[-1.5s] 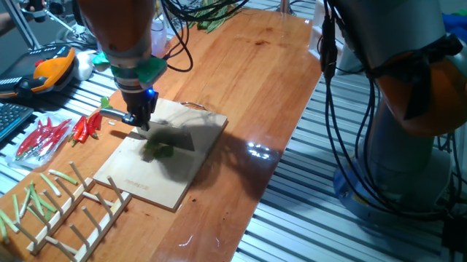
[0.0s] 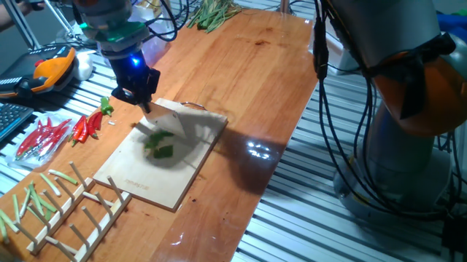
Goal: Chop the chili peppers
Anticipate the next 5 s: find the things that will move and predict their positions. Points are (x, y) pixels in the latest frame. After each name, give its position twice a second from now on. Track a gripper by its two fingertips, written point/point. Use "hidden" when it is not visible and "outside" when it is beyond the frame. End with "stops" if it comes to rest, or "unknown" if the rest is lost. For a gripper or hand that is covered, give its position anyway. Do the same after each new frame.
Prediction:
steel cleaver: (160, 117) (156, 118) (152, 120) (148, 121) (152, 130) (155, 139) (156, 146) (156, 155) (158, 165) (154, 160) (155, 152)
gripper: (146, 110)/(147, 110) (146, 112)/(147, 112) (146, 113)/(146, 113) (145, 113)/(146, 113) (145, 113)/(146, 113) (152, 123)/(153, 123) (155, 135)/(156, 135) (153, 139)/(154, 139) (156, 147)/(156, 147) (152, 143)/(152, 143) (149, 137)/(150, 137)

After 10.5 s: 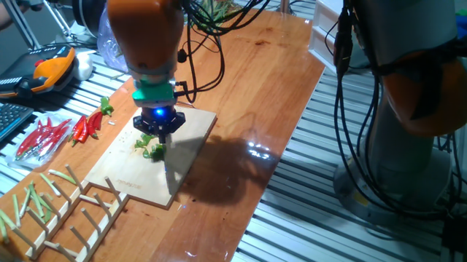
steel cleaver: (163, 155) (154, 144) (156, 151) (159, 143) (161, 132) (164, 125) (166, 121) (160, 115) (146, 114) (132, 122) (121, 137)
gripper: (160, 140)/(161, 140) (151, 131)/(152, 131) (153, 136)/(154, 136) (150, 130)/(150, 130) (150, 119)/(151, 119) (151, 114)/(152, 114) (151, 114)/(152, 114) (151, 114)/(152, 114) (130, 110)/(130, 109) (116, 121)/(117, 120) (102, 138)/(103, 138)

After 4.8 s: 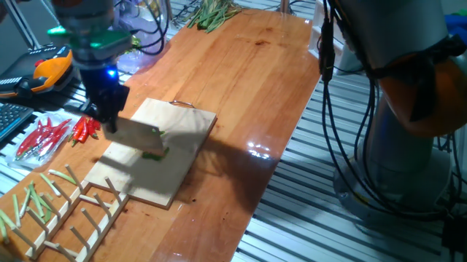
steel cleaver: (127, 132) (113, 145) (117, 140) (114, 140) (94, 148) (80, 160) (77, 172) (79, 177) (87, 184) (88, 189) (88, 190)
gripper: (109, 132)/(110, 131) (98, 143)/(98, 142) (100, 140)/(101, 139) (99, 140)/(100, 139) (73, 142)/(74, 142) (59, 158)/(59, 158) (58, 169)/(58, 168) (61, 174)/(62, 173) (73, 183)/(74, 182) (74, 186)/(75, 185) (76, 187)/(78, 185)

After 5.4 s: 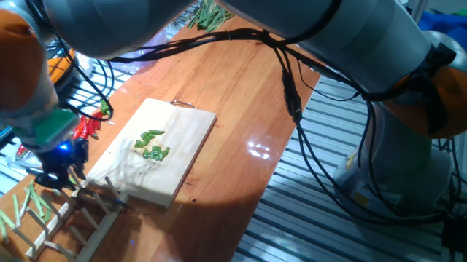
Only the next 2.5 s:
gripper: (70, 187)/(78, 178) (70, 173)/(79, 164) (88, 139)/(88, 139) (109, 125)/(109, 125) (115, 120)/(115, 120) (115, 120)/(115, 120)

